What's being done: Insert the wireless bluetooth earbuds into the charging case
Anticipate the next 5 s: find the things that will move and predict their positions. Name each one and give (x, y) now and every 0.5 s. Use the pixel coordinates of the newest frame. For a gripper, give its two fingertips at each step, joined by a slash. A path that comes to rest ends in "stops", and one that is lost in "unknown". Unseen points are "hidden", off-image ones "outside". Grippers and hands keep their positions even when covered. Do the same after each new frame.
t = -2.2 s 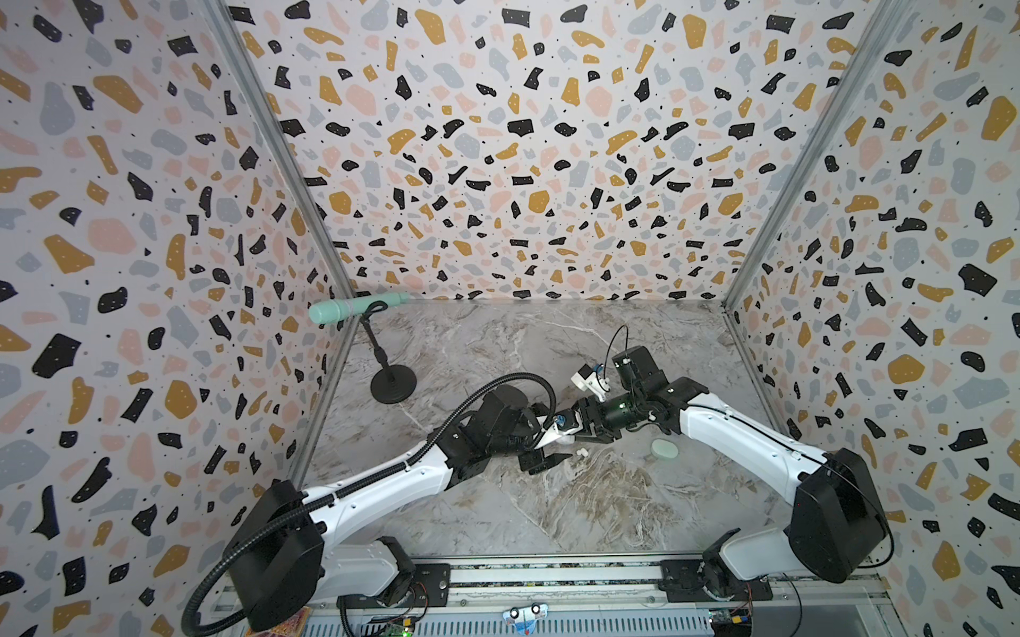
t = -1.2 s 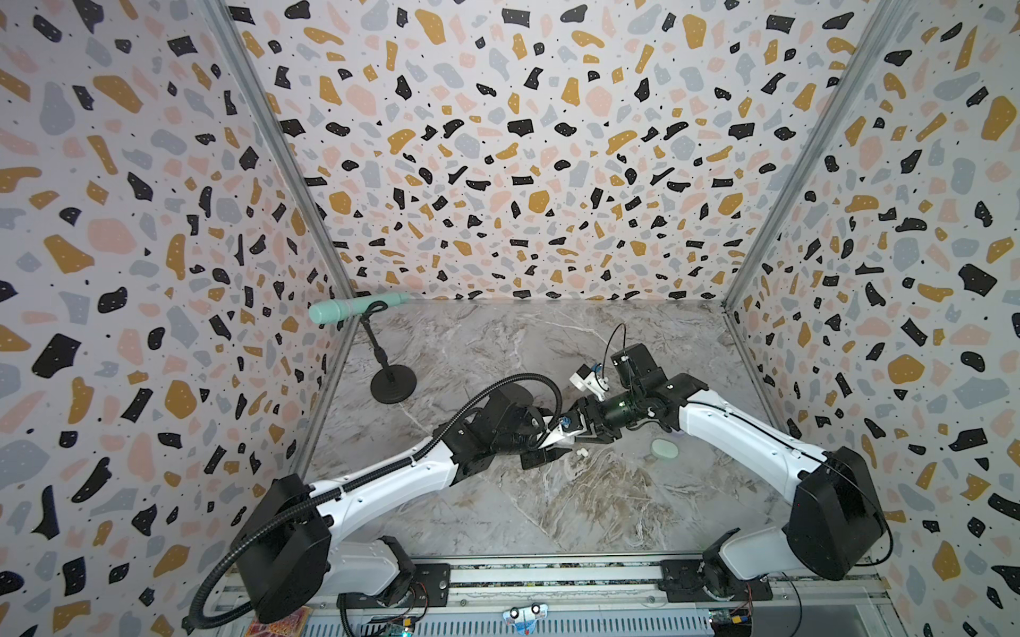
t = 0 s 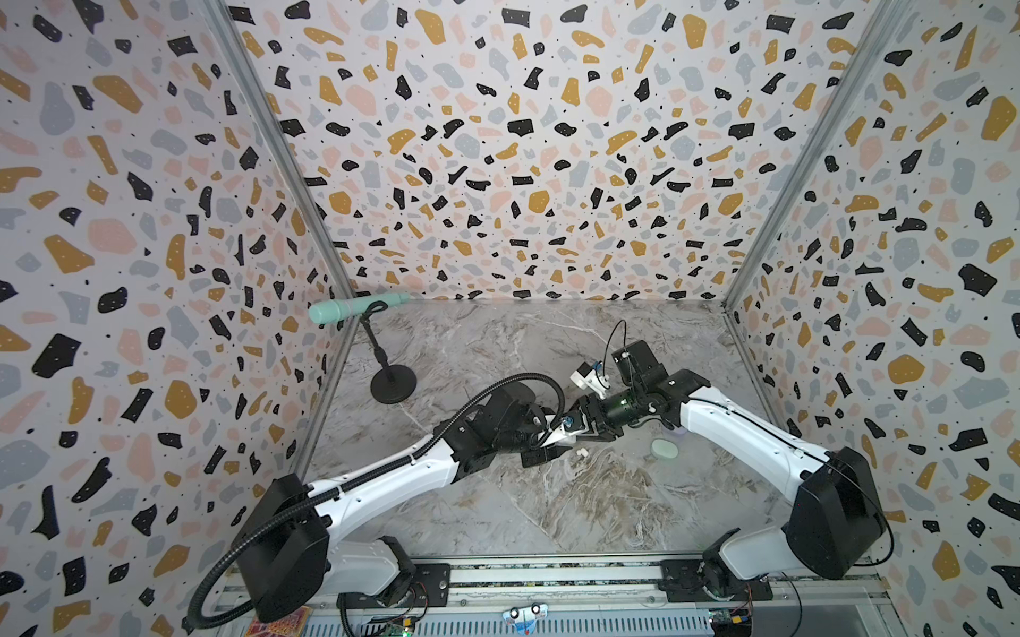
white charging case: (566, 438) (566, 438) (566, 436) (567, 436) (566, 438) (565, 435) (568, 431) (566, 429) (565, 427) (564, 422) (548, 411)
robot's left gripper: (566, 426)/(570, 450) (567, 428)/(570, 448) (567, 427)/(571, 447) (569, 427)/(573, 447) (566, 435)/(571, 454) (570, 430)/(575, 448) (575, 432)/(580, 449) (572, 429)/(577, 447) (572, 434)/(576, 451) (571, 428)/(576, 445) (551, 416)/(559, 431)
robot's right gripper: (556, 430)/(569, 437) (557, 431)/(570, 438) (557, 430)/(570, 437) (558, 424)/(574, 432) (573, 417)/(589, 426) (590, 425)/(609, 419) (575, 441)/(595, 417) (573, 435)/(594, 411) (577, 413)/(602, 394) (580, 411)/(608, 392) (586, 404)/(619, 391)

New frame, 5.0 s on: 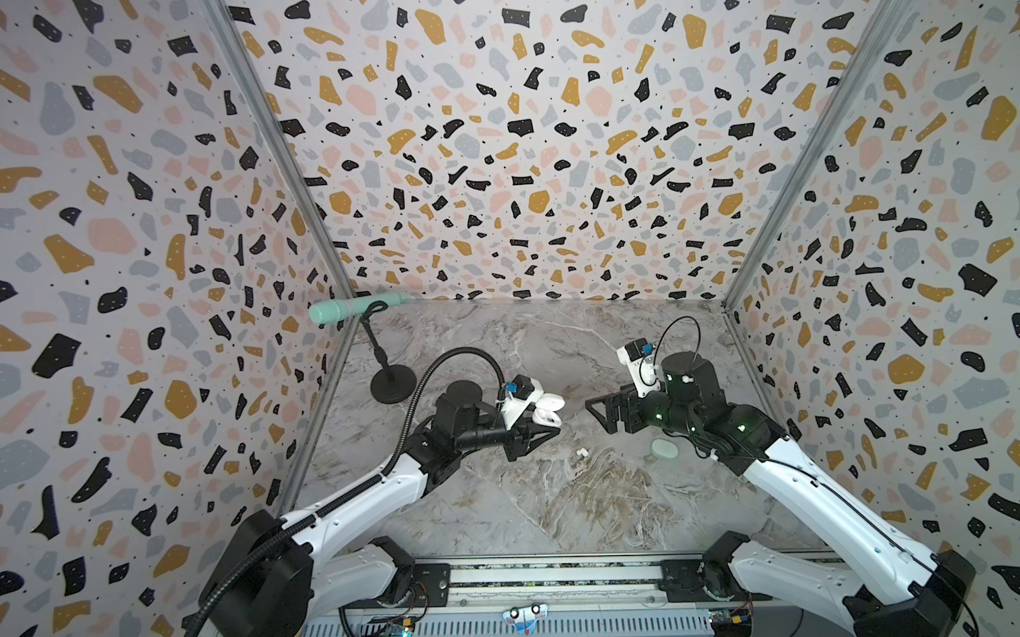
white charging case: (548, 411) (534, 400) stops
robot's left gripper: (551, 416)/(559, 431) (538, 405)/(546, 419) (537, 404)/(545, 418) stops
robot's right gripper: (586, 404)/(619, 391) (582, 445)/(613, 439) (568, 464)/(593, 462) (564, 464)/(588, 464) (556, 450)/(580, 451) (560, 444)/(584, 445) (557, 440)/(580, 440) (556, 438)/(578, 437) (566, 438)/(581, 437) stops

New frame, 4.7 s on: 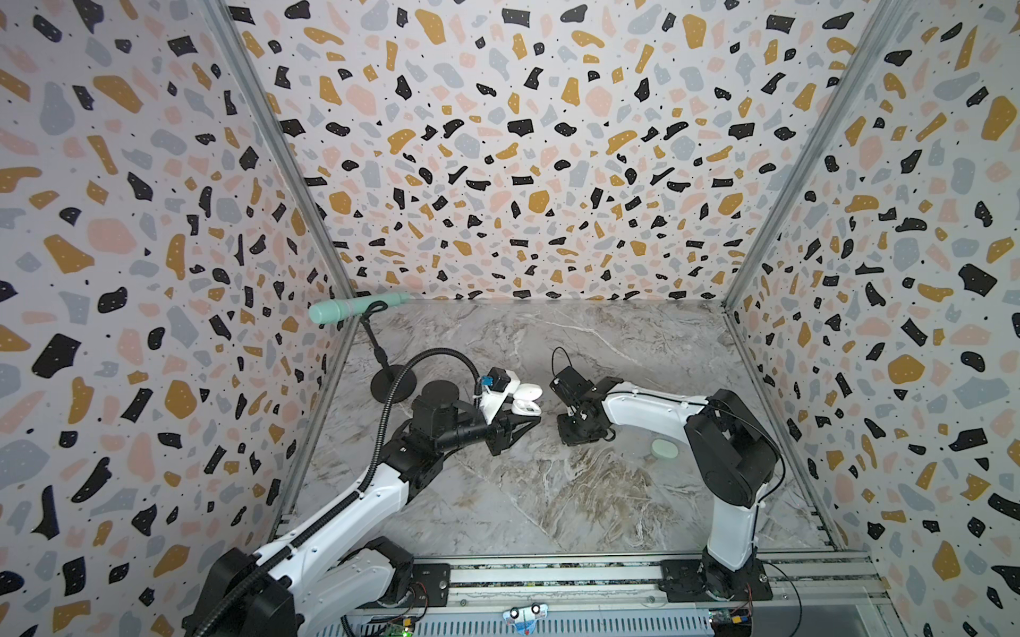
white charging case: (528, 400) (532, 401) (537, 403) (542, 404) (564, 404) (582, 412) stops
white earbud: hidden hidden hidden (590, 400) (604, 409) (600, 418) (588, 420) stops
robot's left gripper: (529, 405)/(538, 418) (528, 404)/(538, 418) (529, 406)/(538, 420) (546, 410)/(554, 425) (572, 410)/(577, 426) (589, 418)/(592, 436) stops
robot's right gripper: (568, 440)/(578, 438) (571, 439)/(576, 438) (578, 433)/(583, 433) (590, 397)/(593, 396) (604, 405)/(606, 404) (600, 417)/(602, 415) (589, 422)/(590, 420) (588, 418)/(589, 416) (587, 417)/(588, 415) (586, 415)/(589, 411) (587, 411)/(591, 407)

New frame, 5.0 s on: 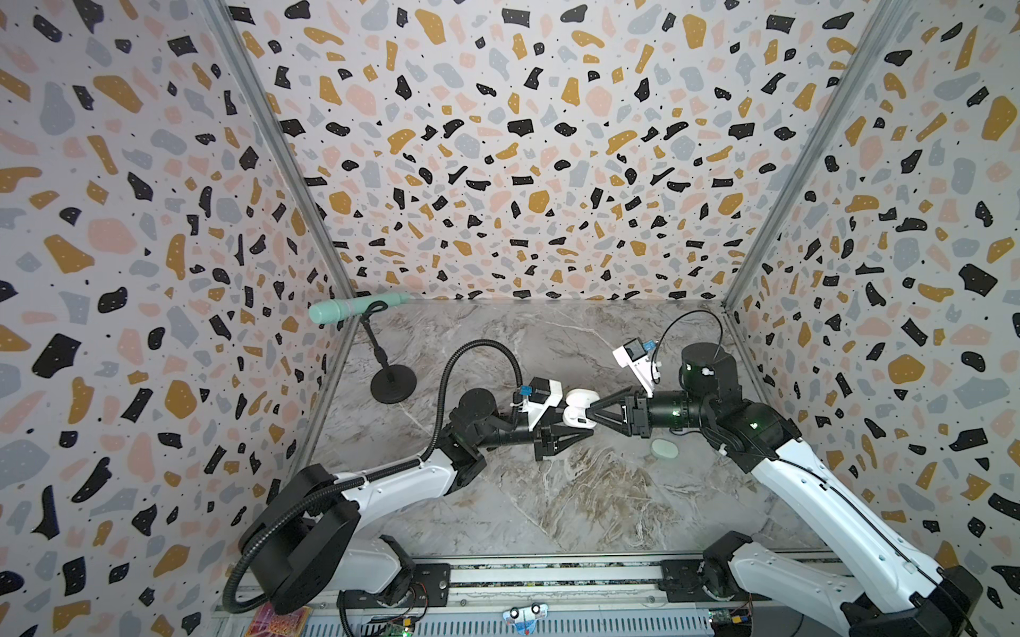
white charging case: (580, 409) (576, 407) (545, 388) (500, 357) (489, 340) (483, 334) stops
robot's left gripper: (590, 414)/(593, 433) (589, 414)/(593, 433) (553, 391)/(560, 407) (502, 361)/(512, 372) (497, 349)/(507, 359) (492, 341)/(501, 350) (485, 336)/(495, 345) stops
robot's right gripper: (587, 411)/(591, 407) (589, 408)/(594, 403) (589, 421)/(595, 414) (528, 471)/(538, 462) (473, 457)/(486, 446) (453, 446)/(466, 435) (446, 439)/(460, 428) (457, 429)/(471, 421) (498, 421)/(513, 415) stops

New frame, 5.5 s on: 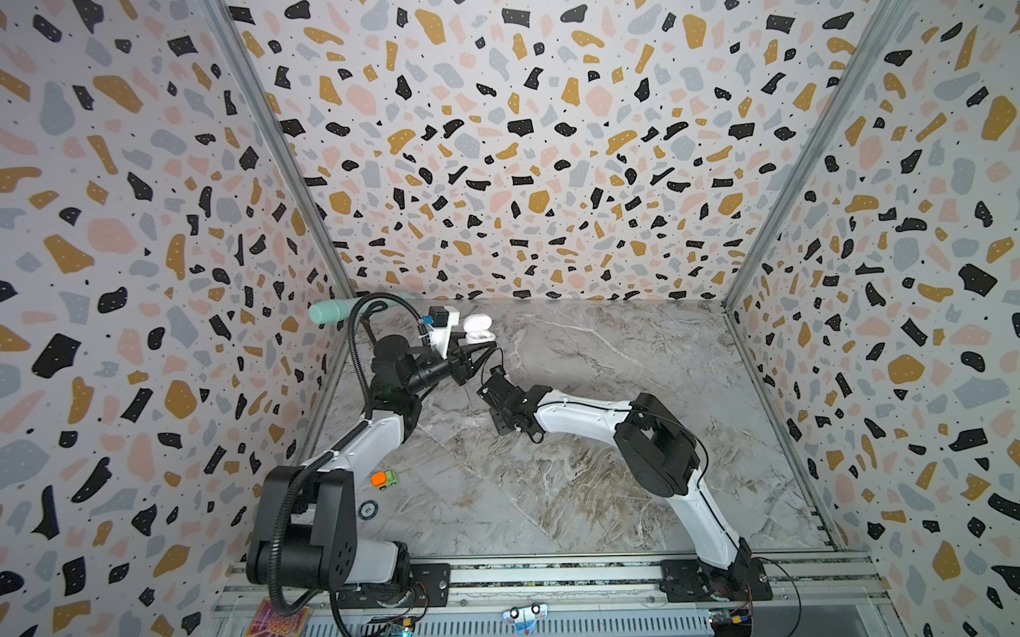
white charging case: (478, 330) (479, 330) (479, 330) (480, 330) (480, 331) (480, 331) (481, 331) (481, 331) (481, 331) (487, 334) (508, 348)
robot's left gripper: (487, 336)/(496, 345) (487, 336)/(496, 345) (487, 337)/(496, 346) (488, 338)/(497, 346) (489, 338)/(498, 347) (489, 338)/(498, 347) (489, 338)/(498, 347) (489, 338)/(498, 347) (489, 338)/(498, 347) (495, 340)/(503, 349) (515, 355)/(523, 366)
robot's right gripper: (502, 415)/(523, 406) (528, 409)/(550, 401) (530, 406)/(552, 400) (527, 402)/(547, 400) (520, 406)/(537, 404) (516, 406)/(532, 404) (518, 406)/(531, 403) (523, 408)/(534, 405) (526, 407)/(531, 406) (532, 414)/(537, 413) (542, 392)/(547, 391)

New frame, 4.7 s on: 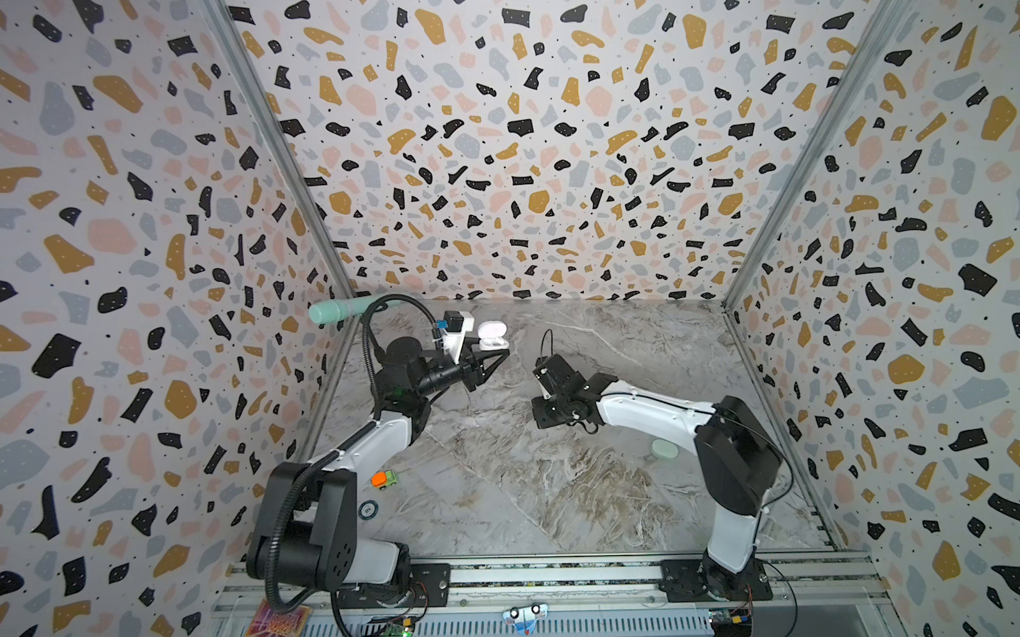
white charging case: (492, 336) (518, 357) (530, 370) (535, 376) stops
robot's left gripper: (501, 343)/(509, 353) (524, 363)/(532, 375) (543, 377)/(551, 393) stops
robot's right gripper: (539, 413)/(544, 412) (548, 380)/(553, 379) (540, 371)/(543, 370) (528, 379)/(531, 377) (522, 381)/(526, 380) (524, 380)/(529, 379) (530, 380)/(538, 378) (527, 375)/(536, 372) (520, 376)/(528, 372) (526, 370)/(535, 367) (535, 339)/(546, 336)

